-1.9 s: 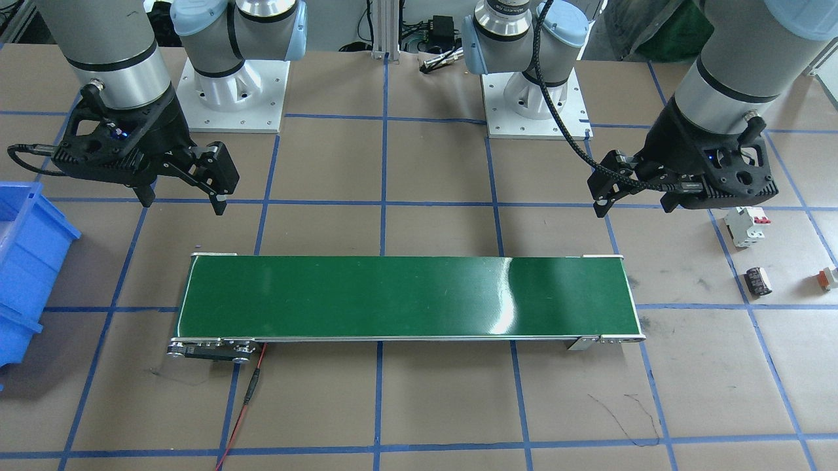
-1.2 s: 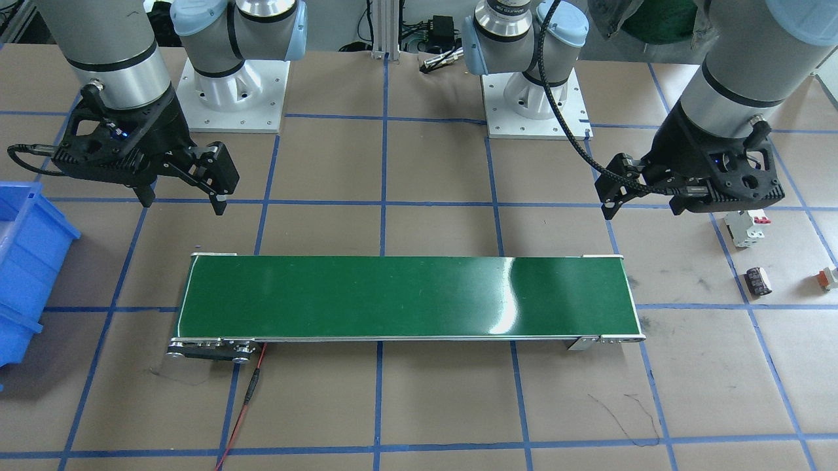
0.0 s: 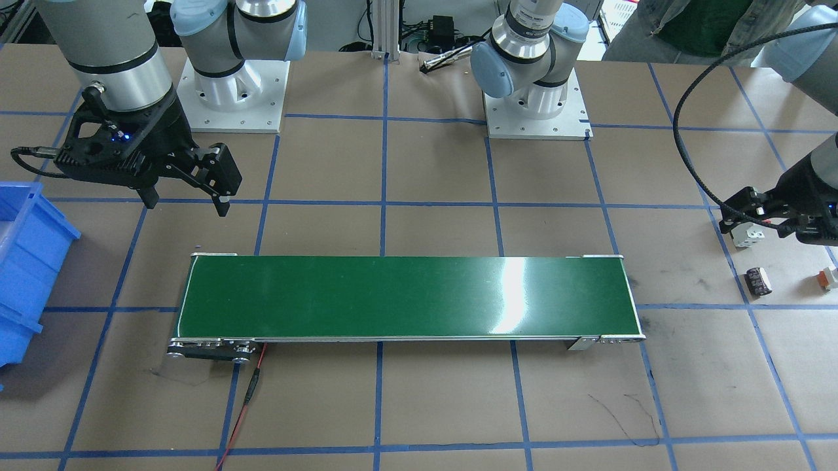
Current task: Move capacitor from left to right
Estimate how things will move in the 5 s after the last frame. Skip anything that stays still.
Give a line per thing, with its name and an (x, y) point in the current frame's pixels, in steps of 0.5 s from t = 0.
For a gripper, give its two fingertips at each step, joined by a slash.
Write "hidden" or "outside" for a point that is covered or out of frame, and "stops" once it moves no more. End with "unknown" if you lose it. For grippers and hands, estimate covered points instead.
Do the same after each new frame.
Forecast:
black cylindrical capacitor: (757, 281) (757, 281) (757, 281) (757, 281) (757, 281) (757, 281) (757, 281) (757, 281) (765, 279) (781, 276) (770, 274)
robot's left gripper: (777, 231)/(724, 228) (794, 245)/(744, 241) (802, 262)/(753, 258) (799, 274)/(752, 270) (794, 280)/(752, 277) (786, 285)/(747, 283) (777, 283)/(741, 281) (772, 282)/(740, 280) (765, 276)/(749, 275) (785, 267)/(768, 267) (788, 266)/(767, 268)

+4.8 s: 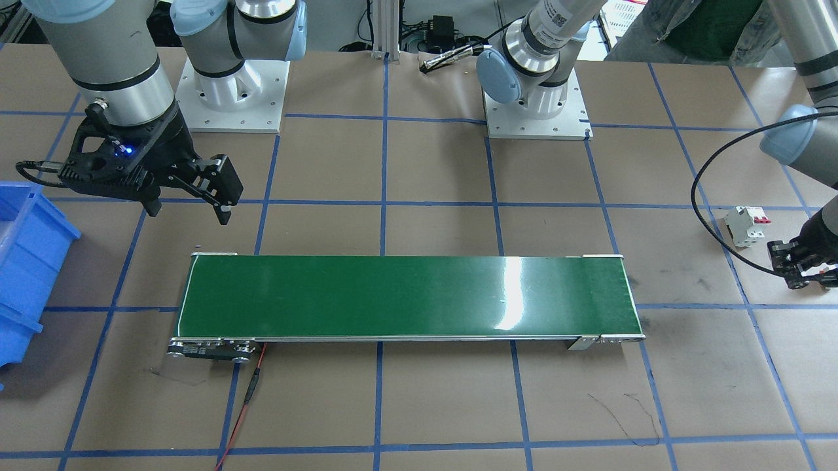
black cylindrical capacitor: (792, 273) (717, 275) (642, 276) (602, 279) (596, 284) (590, 289) (575, 291) (560, 293) (543, 294) (525, 294) (507, 294)
robot's left gripper: (797, 268)/(778, 269) (737, 275)/(717, 277) (631, 271)/(614, 274) (590, 269)/(574, 272) (594, 281)/(576, 283) (594, 280)/(577, 280) (587, 284)/(570, 284) (589, 273)/(556, 274) (626, 262)/(574, 263) (656, 253)/(598, 255) (669, 242)/(608, 245)
robot's right gripper: (224, 219)/(160, 211) (222, 220)/(159, 212) (221, 221)/(158, 212) (221, 221)/(157, 212) (220, 221)/(157, 212) (219, 222)/(156, 212) (219, 222)/(156, 211) (219, 222)/(156, 211) (221, 223)/(158, 213) (228, 232)/(167, 223) (247, 242)/(191, 234)

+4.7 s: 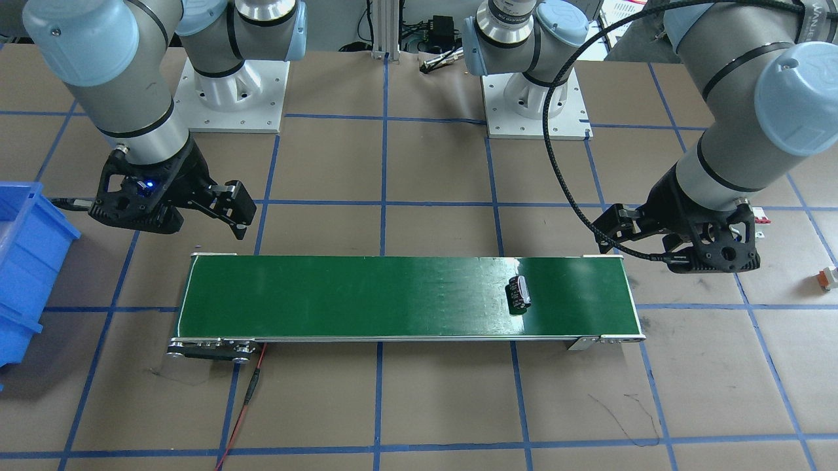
black cylindrical capacitor: (517, 294) (499, 294) (480, 293) (462, 293) (444, 293) (426, 293) (405, 293) (383, 292) (362, 292) (340, 292) (320, 293)
robot's left gripper: (663, 245)/(603, 247) (671, 236)/(609, 238) (663, 223)/(597, 224) (629, 220)/(563, 218) (571, 212)/(511, 206) (563, 192)/(505, 187) (589, 187)/(528, 186) stops
robot's right gripper: (239, 233)/(181, 225) (249, 249)/(193, 242) (257, 255)/(203, 249) (275, 255)/(222, 252) (290, 262)/(239, 259) (300, 278)/(249, 276) (310, 283)/(261, 283) (325, 284)/(279, 286) stops

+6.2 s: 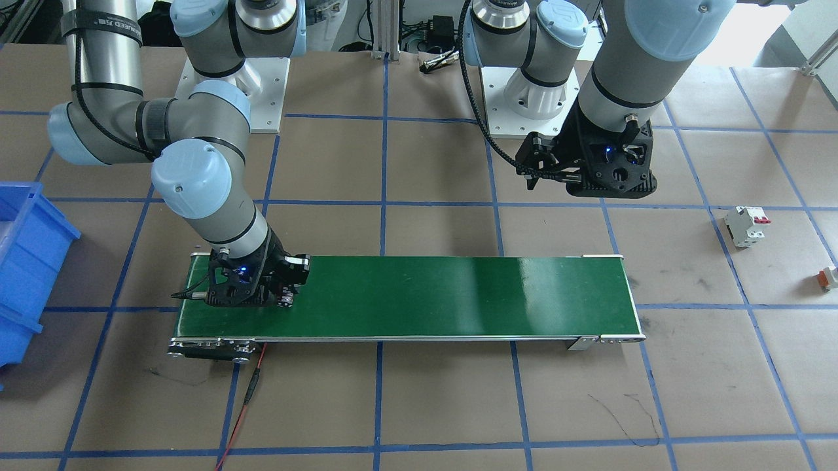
black cylindrical capacitor: (284, 293) (178, 273) (72, 253) hidden hidden hidden hidden hidden hidden hidden hidden
robot's right gripper: (296, 288)/(278, 288) (231, 274)/(210, 273) (112, 249)/(88, 247) outside outside outside outside outside outside outside outside

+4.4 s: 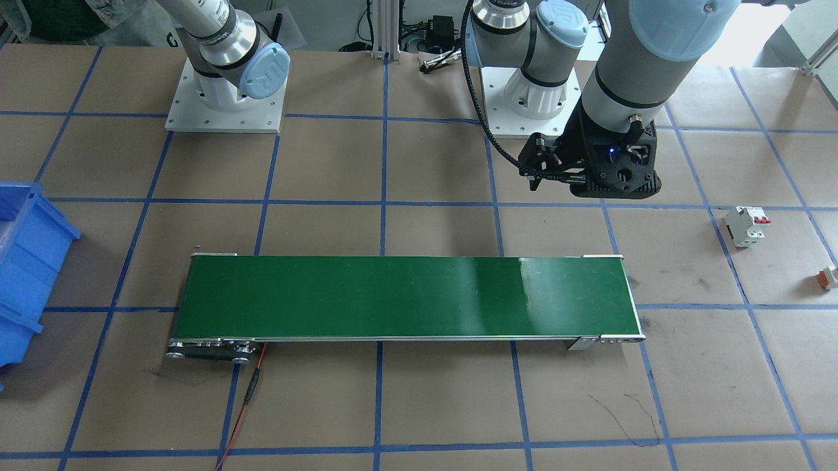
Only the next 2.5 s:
robot's right gripper: outside outside outside (89, 218)/(17, 212) (190, 213)/(121, 208) (213, 214)/(149, 210)

